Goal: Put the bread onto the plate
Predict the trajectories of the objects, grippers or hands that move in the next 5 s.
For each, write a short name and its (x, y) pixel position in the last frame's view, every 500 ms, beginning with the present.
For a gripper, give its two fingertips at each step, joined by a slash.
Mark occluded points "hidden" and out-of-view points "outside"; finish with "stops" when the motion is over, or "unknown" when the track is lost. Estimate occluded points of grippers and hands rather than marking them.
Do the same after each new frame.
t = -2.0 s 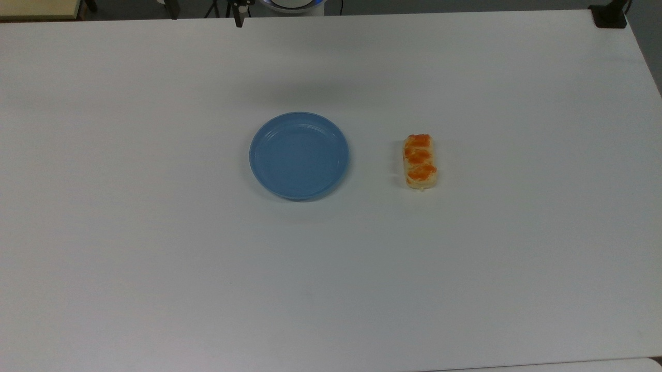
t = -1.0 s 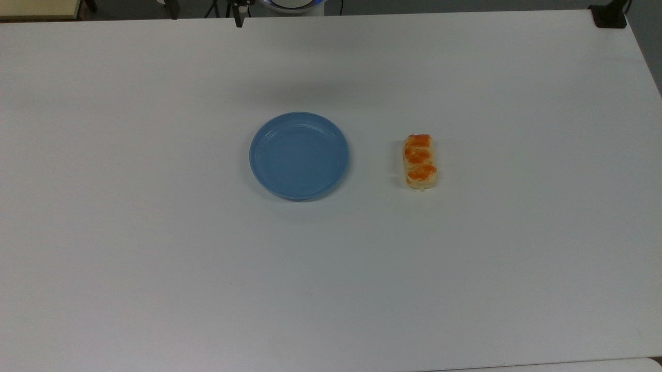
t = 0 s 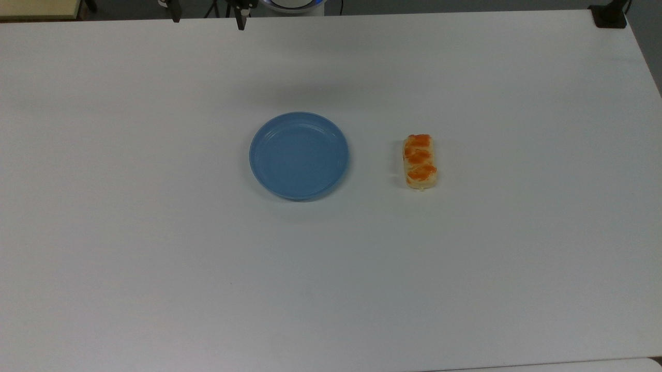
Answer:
toasted bread: (420, 162) (420, 162) (420, 162) (420, 162) (420, 162) (420, 162) (420, 162) (420, 162) (416, 161) (403, 158) (335, 154)
gripper: (183, 19)/(241, 26) (184, 19)/(242, 27) (189, 17)/(248, 24) (221, 6)/(281, 9) (300, 44)/(353, 40) (370, 88)/(418, 86) (396, 121)/(441, 122) (396, 145)/(439, 149) (410, 155)/(440, 158) (404, 152)/(414, 153) (329, 140)/(340, 141)

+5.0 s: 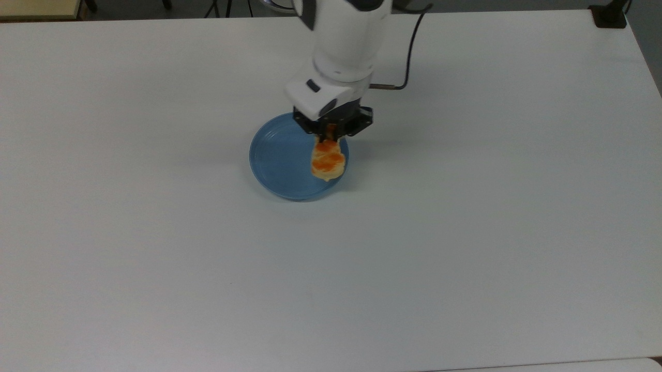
toasted bread: (329, 154) (296, 157) (288, 158) stops
gripper: (324, 141)/(335, 142) (291, 143)/(302, 144) (273, 145)/(311, 150) (240, 106)/(288, 117) (174, 7)/(227, 28) outside/(213, 9) outside/(222, 6) (192, 17)/(248, 21) (203, 23)/(260, 22) stops

